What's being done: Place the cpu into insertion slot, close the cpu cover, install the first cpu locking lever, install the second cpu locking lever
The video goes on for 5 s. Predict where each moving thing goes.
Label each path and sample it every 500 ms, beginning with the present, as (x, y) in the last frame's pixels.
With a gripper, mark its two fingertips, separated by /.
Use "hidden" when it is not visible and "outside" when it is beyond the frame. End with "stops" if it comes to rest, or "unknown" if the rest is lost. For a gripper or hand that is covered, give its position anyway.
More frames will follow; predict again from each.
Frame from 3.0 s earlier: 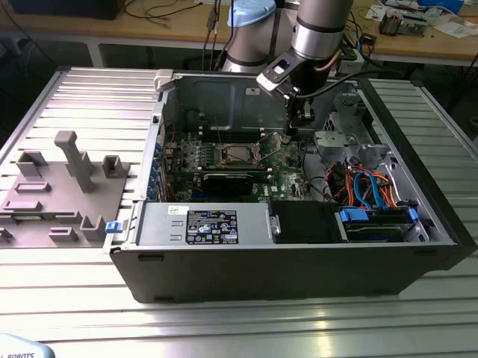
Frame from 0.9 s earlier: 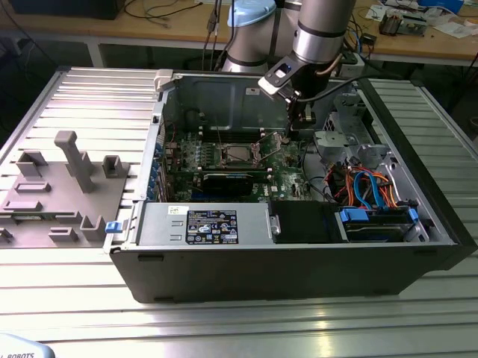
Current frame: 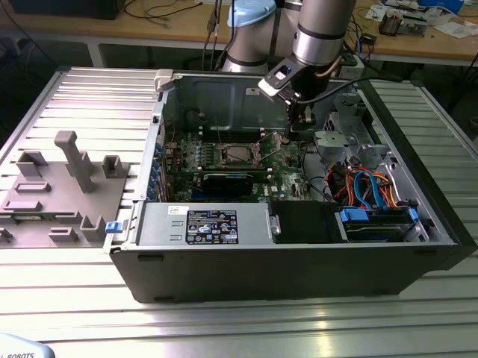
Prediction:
gripper: (292, 137)/(292, 137) (291, 138)/(291, 138) (291, 139)/(291, 139) (291, 140)/(291, 140) (291, 141)/(291, 140) (291, 141)/(291, 141) (290, 143)/(290, 142) (289, 143)/(289, 143) (287, 143)/(287, 143) (278, 144)/(278, 144) (277, 144)/(277, 144)

